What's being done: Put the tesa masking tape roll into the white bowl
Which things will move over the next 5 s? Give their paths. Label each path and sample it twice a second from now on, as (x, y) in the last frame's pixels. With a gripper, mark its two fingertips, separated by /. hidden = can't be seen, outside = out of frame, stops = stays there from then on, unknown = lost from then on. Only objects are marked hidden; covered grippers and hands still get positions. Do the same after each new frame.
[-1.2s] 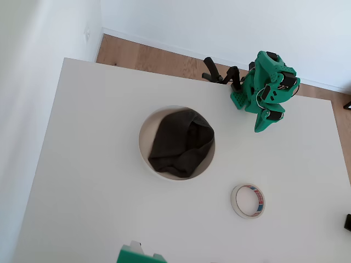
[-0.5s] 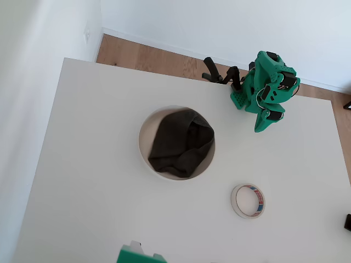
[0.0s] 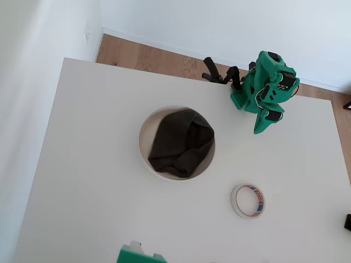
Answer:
white masking tape roll: (248, 201) (248, 201) (248, 201) (248, 201) (248, 201) (248, 201) (248, 200) (248, 197) (247, 194) (265, 175) (263, 150)
gripper: (254, 134)/(254, 134) (268, 150)/(268, 150) (246, 171)/(246, 171) (240, 180)/(240, 186) (244, 180)/(244, 190) (249, 180)/(249, 190) (244, 180)/(244, 190) (245, 179)/(245, 186) (246, 179)/(246, 181) (280, 173)/(281, 175) (254, 144)/(254, 145)

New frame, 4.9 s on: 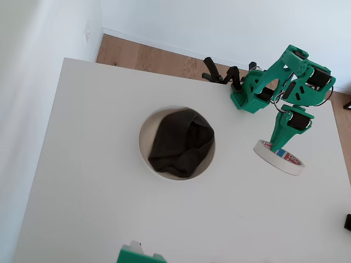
white masking tape roll: (279, 158) (201, 121) (161, 131) (159, 143) (159, 151) stops
gripper: (267, 151)/(267, 152) (200, 122)/(199, 122) (169, 130)/(168, 130) (171, 143)/(169, 143) (171, 143)/(162, 147) (177, 142)/(177, 142) (264, 138)/(264, 138) (283, 123)/(283, 123) (264, 128)/(264, 128) (257, 132)/(257, 132) (256, 132)/(256, 132)

